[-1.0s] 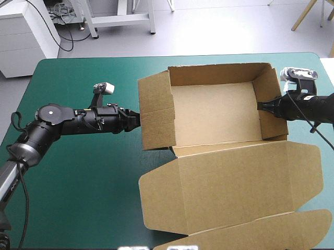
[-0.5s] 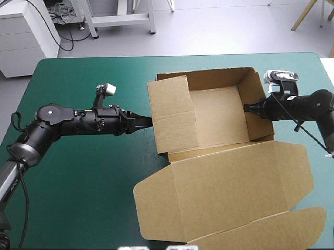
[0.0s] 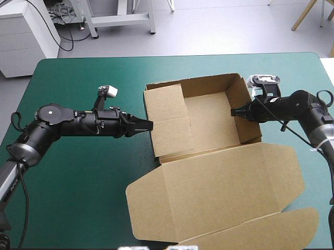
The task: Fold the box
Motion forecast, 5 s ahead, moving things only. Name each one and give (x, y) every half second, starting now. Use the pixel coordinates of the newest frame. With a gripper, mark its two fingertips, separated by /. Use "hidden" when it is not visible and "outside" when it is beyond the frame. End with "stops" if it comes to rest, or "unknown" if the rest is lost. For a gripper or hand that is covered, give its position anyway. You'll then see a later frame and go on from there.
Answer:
brown cardboard box: (214, 169) (208, 171) (202, 173) (198, 175) (188, 170) (177, 172) (181, 182) (180, 183) (178, 182) stops
left gripper: (153, 123)/(152, 128) (150, 129)/(149, 133) (147, 134)/(146, 138) (144, 138)/(143, 143) (141, 116)/(140, 121) (148, 110)/(147, 115) (156, 119)/(155, 125) (156, 113)/(154, 119) (153, 103)/(151, 109) (151, 92)/(148, 99) (131, 112)/(127, 119)
right gripper: (231, 111)/(234, 114) (221, 114)/(225, 116) (212, 116)/(216, 118) (204, 118)/(208, 121) (204, 112)/(208, 114) (205, 115)/(209, 118) (208, 125)/(216, 128) (210, 122)/(219, 127) (211, 115)/(221, 121) (212, 109)/(223, 116) (208, 116)/(220, 126)

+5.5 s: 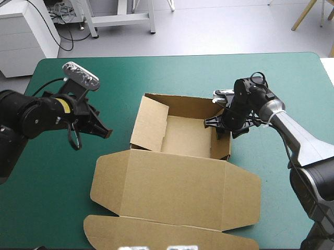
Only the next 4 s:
brown cardboard box: (176, 180) (196, 175) (216, 171) (268, 160) (295, 159) (300, 164) stops
left gripper: (112, 130)/(108, 138) (96, 171)/(90, 180) (80, 212)/(73, 222) (76, 238)/(70, 248) (79, 245)/(72, 249) (79, 245)/(72, 249) (80, 243)/(74, 249) (87, 244)/(81, 249) (88, 246)/(81, 249)
right gripper: (204, 123)/(218, 135) (219, 114)/(232, 124) (234, 105)/(247, 113) (300, 101)/(312, 109) outside outside outside (279, 167)/(281, 170) (268, 204)/(271, 209)

